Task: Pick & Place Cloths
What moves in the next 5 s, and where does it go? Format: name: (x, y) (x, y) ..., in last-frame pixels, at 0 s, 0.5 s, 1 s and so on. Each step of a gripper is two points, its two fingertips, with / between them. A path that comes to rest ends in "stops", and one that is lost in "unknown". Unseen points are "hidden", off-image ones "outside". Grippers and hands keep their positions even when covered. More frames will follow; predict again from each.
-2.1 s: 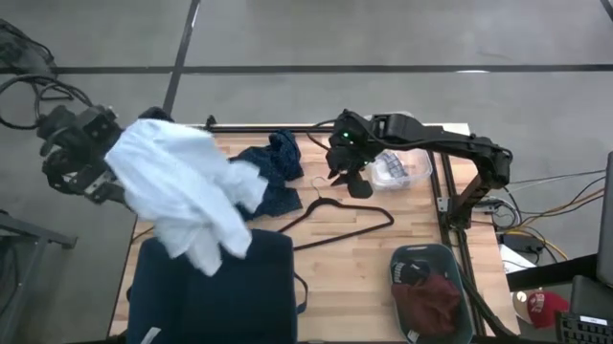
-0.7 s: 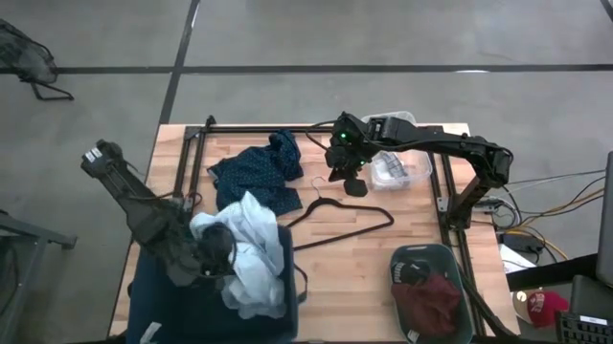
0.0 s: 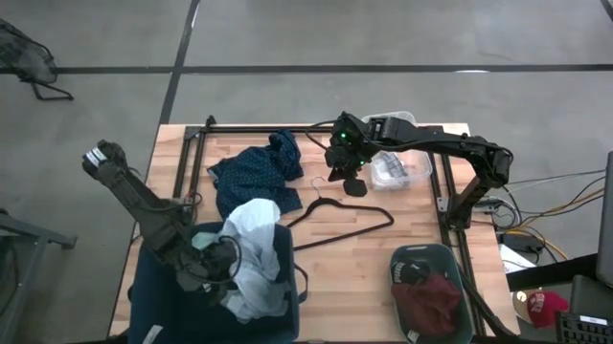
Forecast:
light blue shirt: (247, 260) (248, 265) (249, 272) (252, 272) (255, 266) (256, 258) (256, 260) (256, 261) (256, 262) stops
robot's left gripper: (244, 283)/(244, 288) (245, 295)/(244, 298) (249, 302)/(246, 307) (255, 291)/(252, 298) (264, 244)/(265, 259) (265, 261)/(261, 283) (261, 262)/(256, 285) (266, 278)/(259, 299) (259, 332)/outside outside outside
robot's right gripper: (329, 182)/(329, 182) (329, 182)/(329, 182) (329, 182)/(329, 182) (328, 186)/(328, 186) (328, 187)/(328, 187) (328, 187)/(328, 187) (329, 188)/(329, 188) (332, 201)/(332, 201) stops

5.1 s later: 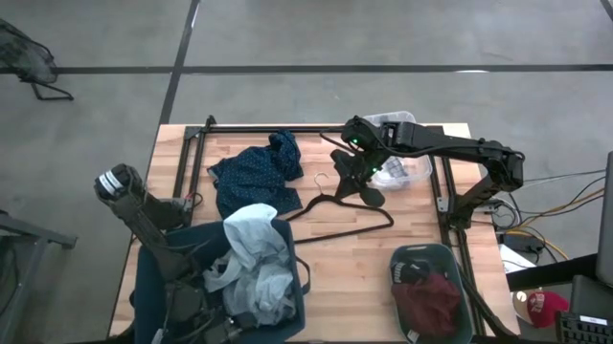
robot's left gripper: outside (252, 306)/(243, 324) (255, 253)/(257, 268) (253, 241)/(258, 254) (245, 243)/(248, 256) (237, 225)/(240, 239) (247, 215)/(250, 229) (251, 221)/(251, 223) (250, 220)/(250, 222) (251, 233)/(252, 235) (252, 227)/(253, 233)

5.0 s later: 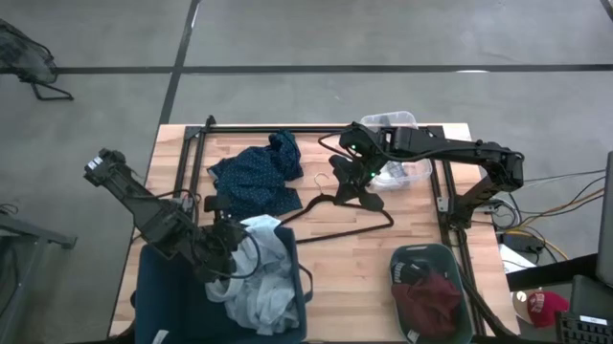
light blue shirt: (257, 277) (257, 276) (257, 275) (256, 281) (256, 293) (256, 294) (256, 294) (255, 295) (253, 295) (252, 297) (250, 300)
robot's left gripper: (252, 227)/(253, 233) (252, 223)/(253, 233) (252, 227)/(252, 227) (246, 230)/(246, 231) (235, 297)/(235, 297) (247, 292)/(245, 300) (248, 279)/(244, 289) (258, 209)/(259, 212) (262, 224)/(262, 224) (261, 236)/(261, 236) (258, 221)/(258, 223)
robot's right gripper: (334, 205)/(334, 205) (334, 208)/(334, 208) (334, 208)/(334, 208) (334, 208)/(334, 208) (336, 210)/(336, 209) (335, 209)/(335, 209) (326, 209)/(326, 209) (310, 220)/(310, 220) (312, 225)/(312, 225) (312, 225)/(312, 225) (310, 220)/(310, 220)

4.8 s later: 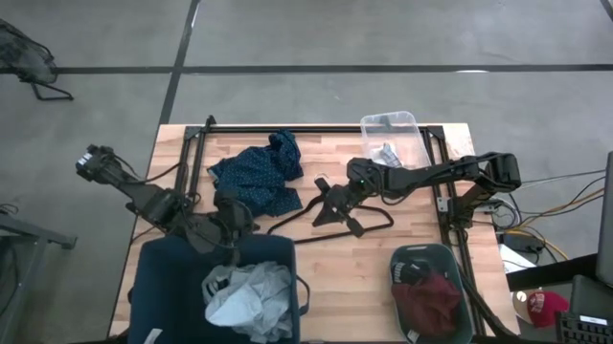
navy dotted shirt: (259, 178) (259, 178) (259, 178) (259, 178) (259, 178) (261, 178) (273, 177) (290, 179) (299, 183) (302, 188) (303, 192)
robot's left gripper: (260, 227)/(260, 228) (258, 208)/(259, 213) (246, 181)/(254, 197) (240, 170)/(249, 188) (241, 173)/(250, 190) (242, 174)/(251, 191) (243, 174)/(252, 191) (255, 166)/(265, 185) (274, 158)/(283, 180) (300, 150)/(308, 171) (310, 165)/(311, 168)
robot's right gripper: (313, 226)/(313, 226) (303, 187)/(303, 187) (308, 168)/(309, 162) (292, 161)/(294, 147) (289, 161)/(291, 151) (296, 153)/(296, 153) (303, 137)/(303, 137) (307, 140)/(307, 140) (308, 143)/(308, 143) (305, 146)/(305, 146) (297, 155)/(297, 155)

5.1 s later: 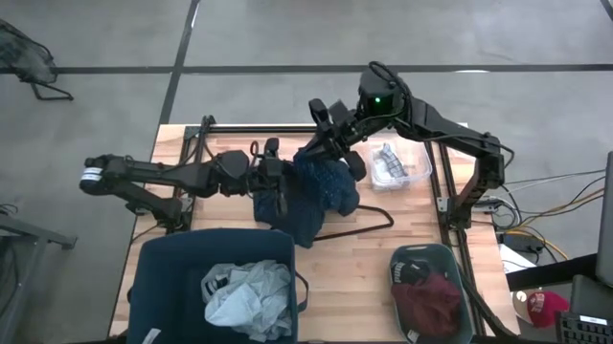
navy dotted shirt: (303, 193) (286, 189) (269, 185) (253, 236) (255, 256) (259, 260) (262, 259) (262, 258) (263, 260) (262, 264) (261, 265)
robot's left gripper: (309, 165)/(309, 166) (276, 143)/(276, 144) (236, 129)/(236, 130) (213, 190)/(211, 192) (238, 264)/(236, 266) (248, 279)/(246, 282) (251, 271)/(250, 274) (256, 267)/(254, 272) (260, 268)/(256, 278) (239, 263)/(235, 273) (233, 247)/(225, 261)
robot's right gripper: (300, 158)/(299, 157) (325, 177)/(321, 168) (312, 192)/(306, 179) (315, 190)/(311, 180) (319, 191)/(316, 184) (327, 206)/(321, 197) (333, 218)/(327, 210) (333, 218)/(327, 211) (333, 223)/(327, 216) (332, 223)/(327, 217) (336, 228)/(331, 222)

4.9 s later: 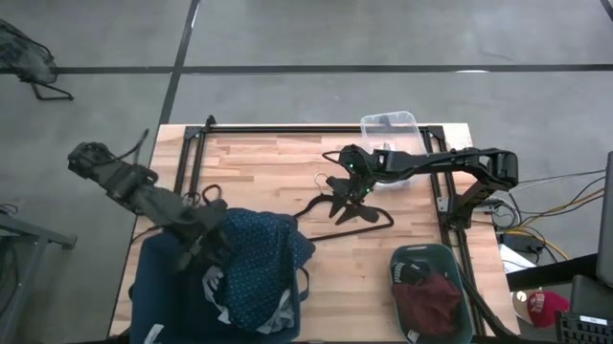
robot's left gripper: (234, 249)/(227, 261) (236, 245)/(228, 259) (239, 242)/(231, 256) (241, 243)/(234, 258) (243, 246)/(236, 260) (243, 245)/(235, 259) (243, 238)/(236, 253) (229, 179)/(229, 193) (227, 174)/(229, 188) (226, 171)/(228, 185) (230, 175)/(232, 189)
robot's right gripper: (335, 225)/(329, 219) (328, 242)/(323, 235) (317, 254)/(312, 242) (311, 253)/(308, 230) (301, 255)/(299, 233) (297, 232)/(297, 227) (294, 206)/(294, 206) (283, 209)/(283, 209) (255, 205)/(255, 205) (251, 236)/(251, 236) (258, 262)/(254, 255)

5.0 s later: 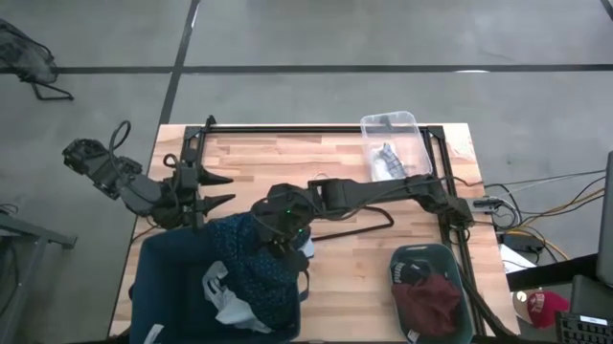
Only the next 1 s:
robot's right gripper: (258, 262)/(254, 255) (290, 257)/(275, 235) (335, 255)/(320, 237)

